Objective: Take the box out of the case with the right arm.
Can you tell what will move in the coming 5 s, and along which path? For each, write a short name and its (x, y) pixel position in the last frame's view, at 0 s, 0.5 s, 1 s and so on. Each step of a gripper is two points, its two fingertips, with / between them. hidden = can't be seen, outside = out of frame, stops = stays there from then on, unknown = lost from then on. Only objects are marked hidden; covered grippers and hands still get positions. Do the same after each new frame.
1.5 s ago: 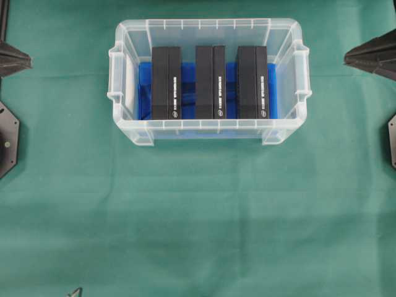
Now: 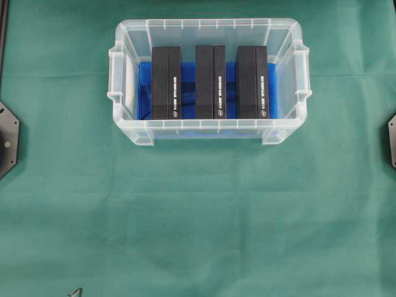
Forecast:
robot's right gripper: outside outside outside outside (382, 40)/outside (382, 39)/outside (349, 34)/outside (249, 33)/(299, 31) (184, 34)/(235, 32) stops

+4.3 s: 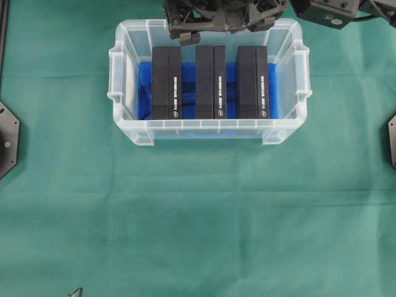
black cardboard box: (210, 87) (210, 87) (210, 87) (210, 87) (210, 87) (210, 87) (210, 87) (210, 87) (210, 87) (210, 86) (214, 78)
robot's right gripper: (184, 34)/(234, 32) (184, 36)/(235, 34) (185, 37)/(235, 34) (184, 37)/(235, 34) (183, 39)/(234, 36) (190, 62)/(236, 57) (184, 77)/(226, 75) (184, 92)/(224, 90) (190, 93)/(219, 94) (193, 94)/(223, 95) (196, 81)/(227, 81)

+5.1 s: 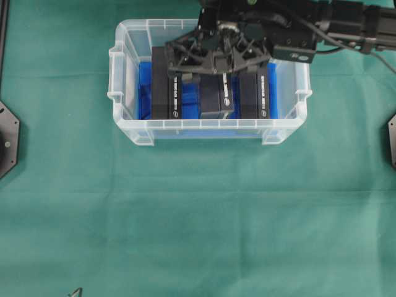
black cardboard box: (215, 76) (219, 44) (223, 45) (223, 48) (223, 48) (223, 48) (221, 69) (219, 95) (217, 121) (230, 188) (230, 210)
robot's right gripper: (195, 74)/(227, 74) (198, 34)/(237, 35) (199, 37)/(238, 37) (198, 41)/(237, 41) (198, 41)/(237, 41) (198, 42)/(237, 41) (198, 42)/(237, 41) (192, 57)/(232, 55) (190, 122)/(231, 119) (210, 203)/(252, 201) (209, 201)/(251, 199)

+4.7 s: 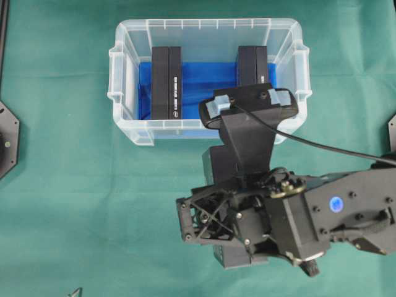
black cardboard box: (234, 207) (228, 212) (225, 216) (224, 216) stops
robot's right gripper: (210, 202)/(253, 200) (204, 207)/(243, 204) (205, 215)/(237, 215) (206, 215)/(236, 216) (199, 213)/(242, 214) (200, 212)/(242, 213) (203, 191)/(251, 191) (196, 176)/(249, 173) (231, 175)/(283, 172) (307, 172)/(360, 171) (344, 167)/(395, 167)

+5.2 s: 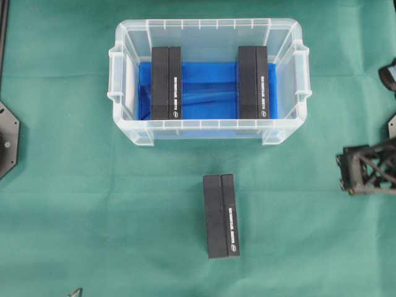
robot's right gripper: (343, 163)/(395, 163) (345, 99)/(395, 98) (347, 60)/outside (346, 60)/outside (346, 60)/outside (293, 57)/(340, 58) (182, 55)/(230, 48) (147, 72)/(194, 63) (135, 72)/(182, 64) stops

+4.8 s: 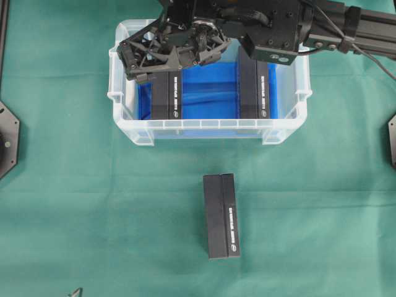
black cardboard box: (166, 88) (166, 88) (166, 88) (166, 88) (166, 88) (166, 88) (167, 88) (168, 87) (171, 87) (174, 78) (165, 66)
robot's right gripper: (136, 72)/(183, 65) (136, 72)/(183, 65) (137, 75)/(183, 67) (137, 77)/(183, 70) (145, 83)/(189, 77) (143, 90)/(185, 86) (144, 90)/(185, 87) (149, 92)/(180, 93) (151, 94)/(182, 93) (150, 80)/(184, 80) (140, 50)/(178, 49)

